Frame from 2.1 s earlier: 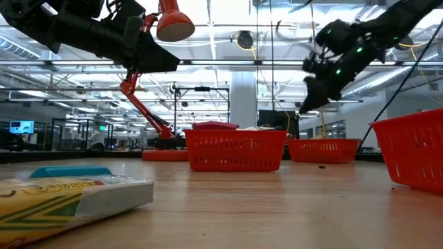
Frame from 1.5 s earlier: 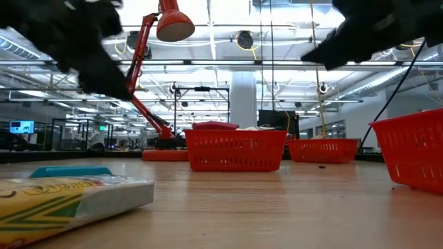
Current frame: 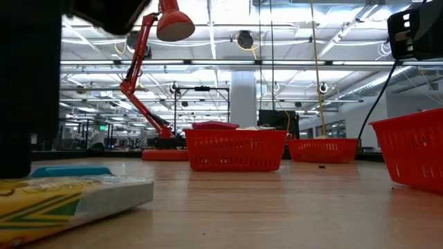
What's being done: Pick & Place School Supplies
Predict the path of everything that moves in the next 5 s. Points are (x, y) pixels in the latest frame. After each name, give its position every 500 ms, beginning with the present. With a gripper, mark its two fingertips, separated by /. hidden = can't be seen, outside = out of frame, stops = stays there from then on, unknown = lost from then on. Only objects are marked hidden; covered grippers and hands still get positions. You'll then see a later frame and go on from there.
yellow crayon box: (61, 206) (61, 206) (93, 204) (147, 166) (206, 59) (272, 61) (275, 54) (279, 56) (282, 59) (281, 62) (280, 70)
robot's left gripper: (27, 175)/(52, 135) outside outside (148, 171)/(151, 171) (205, 56)/(208, 56) (275, 56)/(278, 54) (279, 50)/(281, 48) (285, 52)/(285, 50) (285, 58)/(285, 56) (284, 62)/(285, 58) (277, 71)/(277, 64)
robot's right gripper: outside/(414, 69) outside/(409, 75) outside/(397, 77) (427, 53)/(373, 68) (346, 29)/(323, 50) (322, 34)/(305, 51) (308, 41)/(296, 56) (283, 48)/(274, 62) (274, 53)/(272, 58) (272, 59)/(271, 63) (270, 68)/(270, 70)

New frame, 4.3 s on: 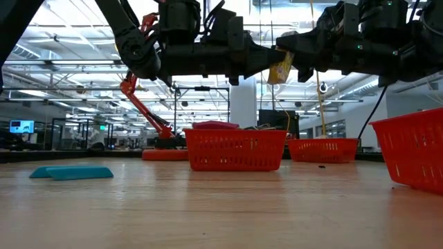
yellow crayon box: (282, 59) (280, 66) (285, 77) (305, 98) (307, 116) (307, 131) (311, 137) (315, 136) (318, 138) stops
red plastic basket: (323, 151) (323, 151) (323, 151) (323, 151) (323, 151) (325, 151) (330, 151) stops
robot's left gripper: (285, 58)/(285, 56) (281, 67)/(283, 62) (258, 78)/(257, 71) (211, 68)/(210, 61) (204, 65)/(205, 58) (204, 66)/(205, 59) (204, 66)/(205, 60) (203, 69)/(205, 63) (203, 69)/(205, 64) (202, 72)/(204, 67) (181, 95)/(181, 89)
robot's right gripper: (274, 54)/(272, 58) (271, 64)/(270, 67) (277, 73)/(278, 74) (298, 98)/(300, 99) (300, 111)/(303, 112) (296, 129)/(298, 129) (304, 135)/(307, 136) (305, 132)/(312, 135) (311, 124)/(317, 127) (313, 123)/(319, 127) (308, 95)/(306, 102)

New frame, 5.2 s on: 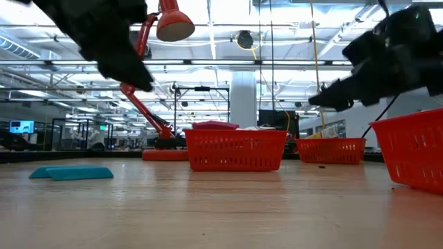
teal eraser: (62, 172) (62, 172) (63, 172) (65, 172) (62, 173) (61, 173) (61, 173) (70, 162) (117, 112) (216, 81) (303, 52)
robot's left gripper: (156, 90)/(155, 82) (77, 128)/(75, 125) (51, 168)/(48, 180) (66, 163)/(63, 171) (94, 137)/(100, 124) (66, 163)/(71, 161) (64, 174)/(70, 176) (57, 186)/(62, 188) (98, 141)/(99, 141) (232, 52)/(235, 48) (303, 71)/(306, 67)
robot's right gripper: (318, 102)/(308, 109) (351, 48)/(325, 55) (373, 45)/(344, 50) (376, 48)/(346, 53) (377, 54)/(347, 59) (379, 58)/(349, 63) (382, 57)/(351, 62) (381, 58)/(355, 63) (377, 59)/(358, 63) (370, 66)/(353, 68) (406, 48)/(378, 57)

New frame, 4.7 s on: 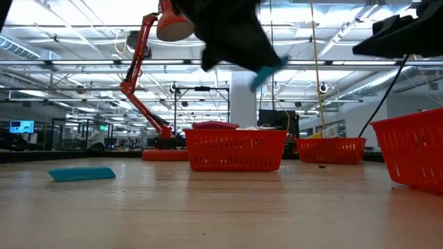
teal eraser: (269, 73) (327, 37) (334, 41) (342, 45) (346, 47) (344, 49) (344, 49) (358, 40) (434, 50) hidden hidden
robot's left gripper: (271, 70)/(274, 66) (327, 38)/(330, 33) (352, 34)/(356, 28) (346, 43)/(350, 38) (346, 43)/(350, 38) (345, 44)/(348, 40) (343, 46)/(346, 42) (347, 40)/(355, 29) (340, 20)/(346, 7) (261, 30)/(264, 23) (168, 87)/(171, 85)
robot's right gripper: (368, 64)/(354, 66) (410, 50)/(375, 62) (388, 48)/(356, 61) (370, 40)/(343, 55) (362, 38)/(338, 53) (345, 53)/(333, 60) (345, 53)/(338, 57) (365, 46)/(359, 50) outside/(436, 56) outside outside/(416, 57)

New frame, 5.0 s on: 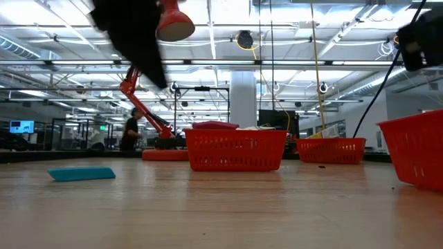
teal eraser: (82, 174) (82, 174) (82, 175) (82, 176) (91, 175) (136, 149) (278, 48) hidden hidden hidden hidden
red plastic basket: (425, 150) (425, 150) (425, 150) (425, 150) (425, 150) (425, 150) (426, 150) (432, 150) stops
robot's left gripper: (168, 87)/(171, 85) (85, 155)/(91, 163) (89, 165)/(97, 169) (81, 167)/(90, 168) (79, 193)/(85, 197) (155, 141)/(156, 140) (287, 40)/(290, 37) (307, 6)/(307, 6) (278, 56)/(278, 55) (197, 124)/(197, 124) (38, 119)/(36, 118)
robot's right gripper: outside/(416, 57) outside/(388, 38) outside/(396, 40) outside/(397, 47) outside/(399, 48) outside/(384, 49) outside outside/(321, 20) (357, 19)/(321, 43) (358, 82)/(321, 89) (361, 75)/(324, 78)

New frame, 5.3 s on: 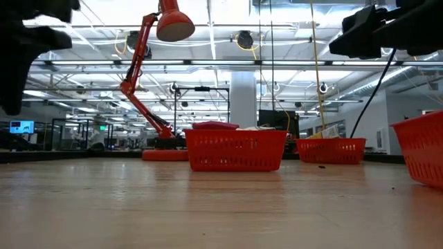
teal eraser: hidden hidden hidden hidden (80, 136) (224, 39) (303, 16) (339, 20) (345, 23) (389, 20) (422, 17)
robot's left gripper: (3, 114)/outside outside outside outside (70, 155)/(63, 157) (228, 32)/(228, 30) (301, 22)/(303, 18) (343, 25)/(347, 22) (342, 25)/(346, 22) (340, 37)/(351, 27) (326, 46)/(337, 35)
robot's right gripper: (367, 61)/(331, 67) (383, 57)/(342, 63) (395, 59)/(351, 65) (394, 58)/(351, 65) (386, 52)/(345, 61) (368, 11)/(334, 31) (351, 7)/(323, 27) (343, 14)/(319, 31) (333, 22)/(327, 26) (360, 11)/(356, 14) outside

